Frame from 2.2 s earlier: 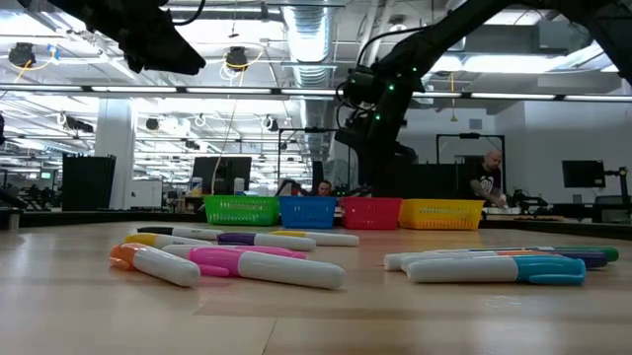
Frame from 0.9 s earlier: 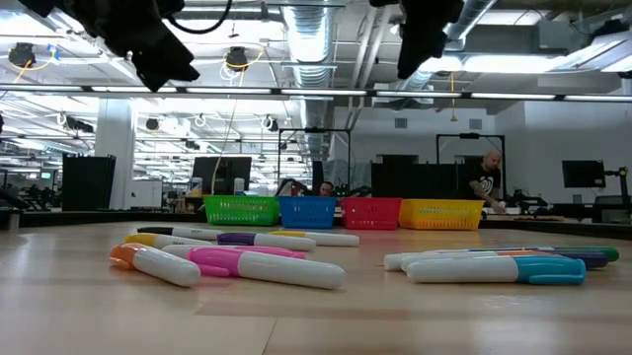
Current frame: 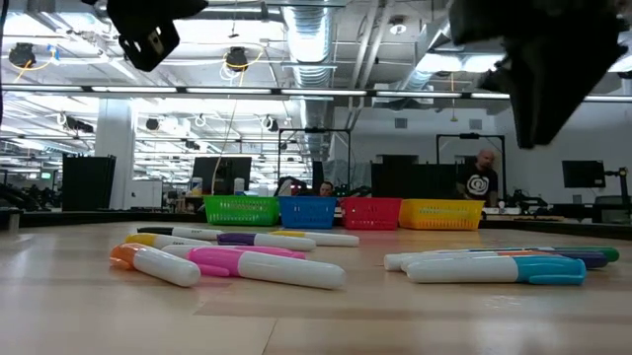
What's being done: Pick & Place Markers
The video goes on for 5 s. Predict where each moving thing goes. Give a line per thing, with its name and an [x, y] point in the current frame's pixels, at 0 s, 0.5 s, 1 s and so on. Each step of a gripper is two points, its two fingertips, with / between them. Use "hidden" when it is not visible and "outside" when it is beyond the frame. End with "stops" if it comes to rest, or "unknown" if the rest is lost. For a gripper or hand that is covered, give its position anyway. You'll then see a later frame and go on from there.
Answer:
green-capped marker: [526, 254] [526, 254] [526, 254] [524, 254] [481, 229] [395, 170] [348, 134] [374, 162] hidden hidden hidden
robot's left gripper: [205, 5]/outside [205, 9]/outside [205, 8]/outside [205, 8]/outside [204, 9]/outside outside outside outside outside outside [221, 10]/outside
robot's right gripper: [540, 144]/[529, 147] [586, 225]/[568, 223] [593, 236]/[571, 232] [598, 267]/[576, 261] [553, 268]/[550, 267] [451, 196]/[450, 196] [366, 142]/[368, 143] [382, 167]/[384, 168] [382, 184]/[387, 185] [361, 154]/[364, 155] [377, 67]/[377, 69]

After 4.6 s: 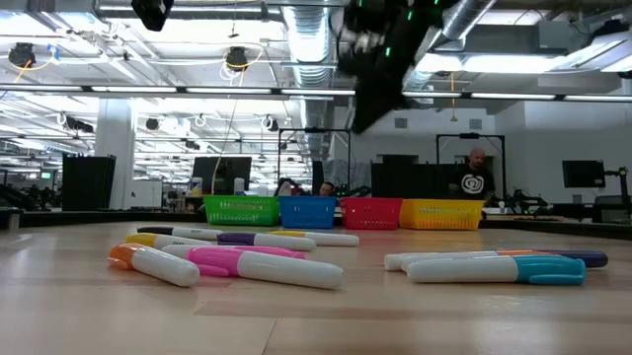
navy-capped marker: [496, 260] [496, 260] [496, 260] [496, 260] [491, 251] [486, 240] [390, 115] [355, 86] [361, 146] hidden hidden
teal-capped marker: [497, 270] [497, 270] [497, 270] [497, 270] [516, 279] [541, 289] stops
orange-capped marker: [483, 262] [483, 262] [483, 262] [483, 262] [507, 268] [537, 275] stops
robot's left gripper: outside [225, 20]/outside [241, 35]/outside [240, 40]/[233, 1] [239, 39]/outside [226, 28]/outside [210, 11]/outside outside outside outside outside
robot's right gripper: [355, 136]/[357, 137] [402, 67]/[401, 69] [553, 178]/[527, 181] [610, 293]/[548, 273] [583, 297]/[569, 292] [562, 249]/[558, 248] [420, 118]/[420, 119] [352, 75]/[353, 76] [359, 146]/[360, 147] [374, 191]/[378, 191] [382, 191]/[389, 192]

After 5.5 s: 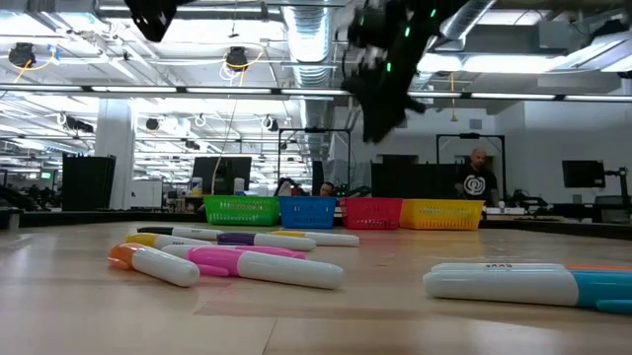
robot's left gripper: outside outside outside outside [190, 49]/[173, 17] [211, 137]/[209, 116] [190, 176]/[189, 166] [188, 182]/[182, 178] [175, 198]/[166, 196] [186, 207]/[178, 205] [171, 248]/[162, 248]
robot's right gripper: [366, 147]/[374, 148] [356, 100]/[363, 104] outside outside outside outside outside outside outside outside outside

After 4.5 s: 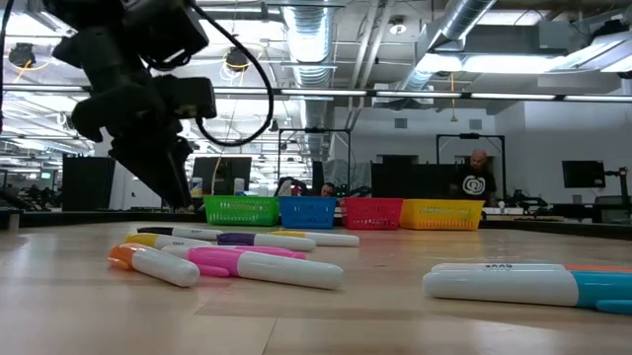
black-capped marker: [181, 234] [180, 234] [213, 185] [270, 103] [299, 149] [298, 169] hidden hidden hidden hidden hidden
robot's left gripper: [186, 207]/[178, 205] [171, 248]/[162, 248] [189, 217]/[188, 216] [270, 105]/[272, 102] [304, 144]/[306, 142] [302, 166]/[306, 163] [304, 151]/[311, 140] [268, 25]/[267, 5] outside outside [163, 18]/outside
robot's right gripper: outside outside outside outside outside outside outside [343, 29]/[346, 40] [319, 169]/[324, 170] [296, 218]/[308, 216] [307, 256]/[315, 251]

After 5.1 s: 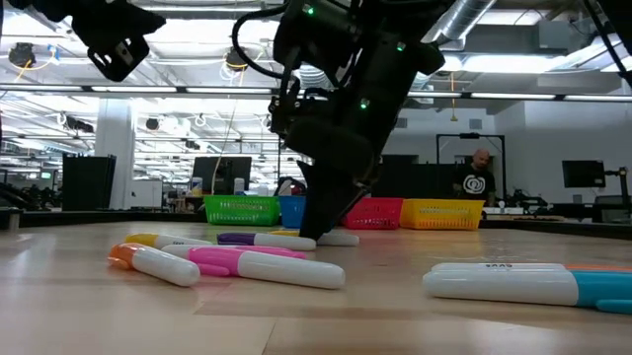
yellow-capped marker: [314, 239] [313, 171] [312, 121] [311, 141] [314, 170] hidden hidden hidden hidden hidden hidden
purple-capped marker: [267, 242] [267, 242] [267, 242] [267, 242] [267, 242] [267, 242] [267, 242] [267, 242] [267, 242] [267, 242] [276, 180]
robot's left gripper: [162, 23]/outside [173, 30]/outside [201, 52]/[199, 29] [223, 69]/[226, 52] [226, 80]/[231, 64] [228, 81]/[229, 63] [233, 161]/[226, 148] [243, 180]/[224, 173] [265, 218]/[249, 213] [259, 258]/[251, 254] [291, 176]/[290, 173]
robot's right gripper: [313, 266]/[320, 260] [327, 233]/[329, 233] [303, 116]/[305, 118] [302, 148]/[303, 149] [304, 169]/[312, 172] [310, 105]/[318, 110] outside outside/[378, 13] outside/[372, 3] outside outside

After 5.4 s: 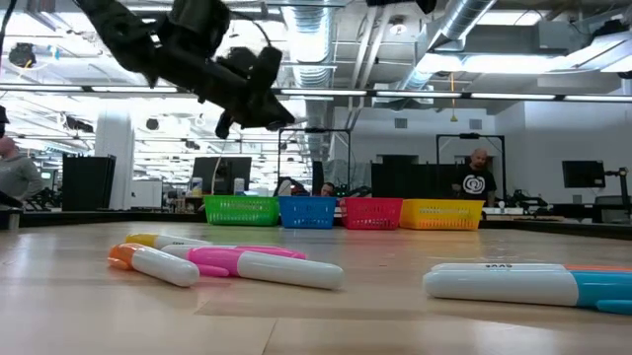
purple-capped marker: [285, 123] [301, 153] [298, 170] hidden hidden hidden hidden hidden hidden hidden hidden
yellow-capped marker: [169, 244] [169, 244] [169, 244] [169, 244] [169, 244] [169, 244] [169, 244] [169, 244] [174, 241] [221, 207] [263, 160]
robot's left gripper: [290, 123]/[293, 120] [306, 153]/[309, 151] [299, 165]/[307, 159] [311, 132]/[316, 118] [239, 95]/[225, 82] [181, 141]/[155, 132] [175, 218]/[149, 216] [172, 241]/[145, 241] [161, 259]/[142, 259] [227, 213]/[223, 214] [270, 146]/[271, 145]
robot's right gripper: outside/[366, 2] [363, 38]/[367, 44] [367, 50]/[371, 55] [374, 54]/[378, 60] [381, 16]/[382, 28] outside/[389, 12] outside/[391, 21] [389, 1]/[389, 23] [388, 3]/[388, 24] [387, 3]/[388, 24] [374, 23]/[377, 39]

